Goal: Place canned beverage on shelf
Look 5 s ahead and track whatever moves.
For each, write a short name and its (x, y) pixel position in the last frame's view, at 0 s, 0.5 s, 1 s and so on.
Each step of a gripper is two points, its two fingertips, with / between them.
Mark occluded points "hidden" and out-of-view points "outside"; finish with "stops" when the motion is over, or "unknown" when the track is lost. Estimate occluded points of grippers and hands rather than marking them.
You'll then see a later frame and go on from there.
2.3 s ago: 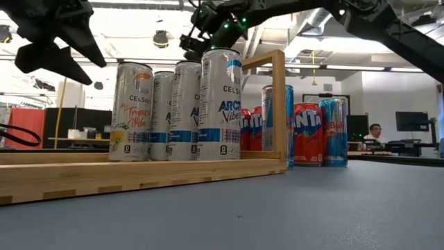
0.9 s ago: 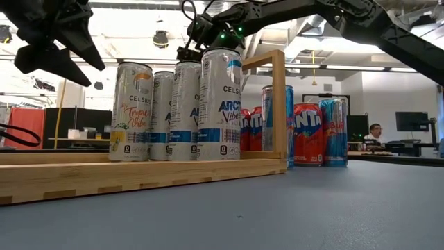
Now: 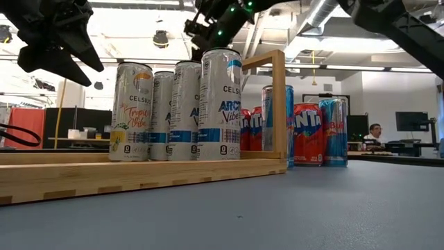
white Celsius Tropical Vibe can: hidden (173, 8) (155, 3) (144, 11) (135, 39) (144, 94) (154, 99) (156, 99) (151, 101) (146, 103) (150, 105)
robot's right gripper: (187, 74)/(190, 75) outside outside outside outside (154, 38)/(138, 35) (161, 48)/(144, 44) (165, 51)/(147, 47) (160, 47)/(139, 43) (159, 45)/(140, 40) (167, 24)/(148, 21)

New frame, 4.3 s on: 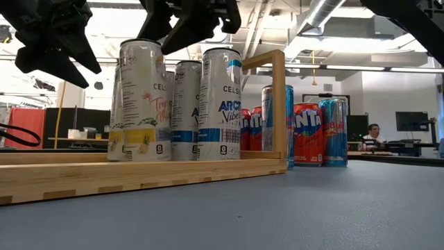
robot's left gripper: (94, 75)/(104, 61) (96, 74)/(106, 61) (94, 75)/(105, 60) (94, 75)/(105, 59) (94, 75)/(106, 60) (95, 74)/(107, 59) (98, 73)/(109, 58) (97, 73)/(109, 58) (90, 70)/(100, 49) (92, 64)/(100, 39) (92, 64)/(98, 40)
robot's right gripper: (161, 48)/(140, 43) (166, 37)/(147, 34) (160, 15)/(136, 11) (151, 47)/(130, 42) (155, 51)/(138, 48) (144, 50)/(134, 48) (142, 50)/(134, 49) (133, 41)/(127, 37) outside outside (149, 38)/(149, 38)

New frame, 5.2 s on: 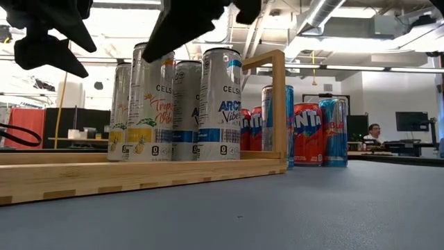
robot's left gripper: (93, 64)/(99, 40) (91, 65)/(97, 42) (92, 65)/(98, 42) (94, 65)/(100, 42) (94, 64)/(100, 42) (94, 64)/(100, 42) (96, 64)/(101, 42) (97, 64)/(103, 42) (99, 63)/(104, 43) (99, 62)/(104, 41) (104, 47)/(109, 15)
robot's right gripper: (147, 51)/(147, 51) (145, 94)/(145, 94) (143, 107)/(143, 107) (141, 103)/(141, 103) (137, 100)/(137, 100) (134, 96)/(134, 96) (156, 74)/(156, 74) (166, 73)/(166, 73) (158, 73)/(158, 73) (157, 18)/(157, 18) outside

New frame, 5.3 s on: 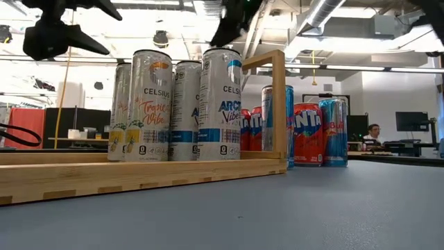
robot's left gripper: (115, 40)/(125, 9) (126, 45)/(140, 18) (127, 47)/(140, 20) (127, 47)/(140, 21) (133, 40)/(145, 14) (150, 50)/(162, 34) (152, 71)/(158, 61) (147, 106)/(145, 103) (144, 126)/(138, 125) (149, 134)/(141, 136) (146, 139)/(137, 141)
robot's right gripper: (212, 46)/(217, 48) (188, 104)/(194, 101) (190, 135)/(195, 130) (197, 142)/(200, 138) (196, 127)/(197, 126) (213, 71)/(214, 72) (237, 29)/(238, 35) (244, 32)/(245, 40) (243, 32)/(244, 39) stops

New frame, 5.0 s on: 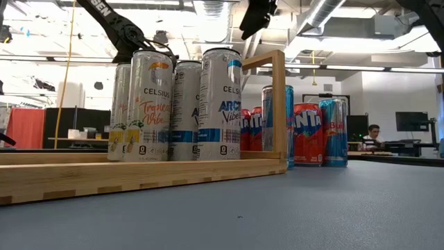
white Celsius Tropical Vibe can: hidden hidden hidden hidden hidden hidden hidden hidden (213, 41) (221, 34) (226, 31)
robot's left gripper: (146, 139)/(137, 141) (144, 138)/(131, 134) (134, 145)/(119, 144) (129, 144)/(121, 144) (130, 109)/(122, 113) (157, 67)/(142, 75) (169, 54)/(154, 63) (195, 31)/(183, 45) (202, 22)/(191, 37) (212, 16)/(202, 32) (216, 12)/(206, 29)
robot's right gripper: (241, 29)/(242, 37) (239, 25)/(239, 33) (239, 23)/(239, 32) (238, 23)/(240, 33) (238, 23)/(240, 33) (246, 10)/(246, 20) outside/(250, 4) outside (226, 12)/(227, 28) (223, 25)/(225, 43) (220, 27)/(222, 45)

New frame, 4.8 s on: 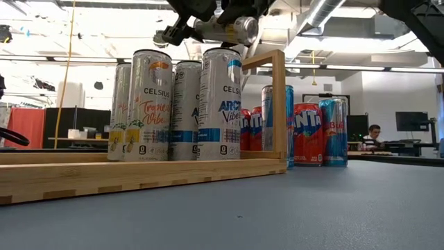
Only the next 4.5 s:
white Celsius Tropical Vibe can: (225, 30) (227, 32) (225, 18) (226, 8) (229, 5) (231, 1) (232, 0) (231, 0) (226, 0) (224, 0)
robot's left gripper: (215, 12)/(205, 29) (218, 11)/(208, 29) outside/(199, 3) outside outside outside outside outside outside outside
robot's right gripper: (219, 24)/(221, 45) (221, 31)/(223, 44) (219, 18)/(219, 30) outside/(216, 12) outside outside outside outside outside outside

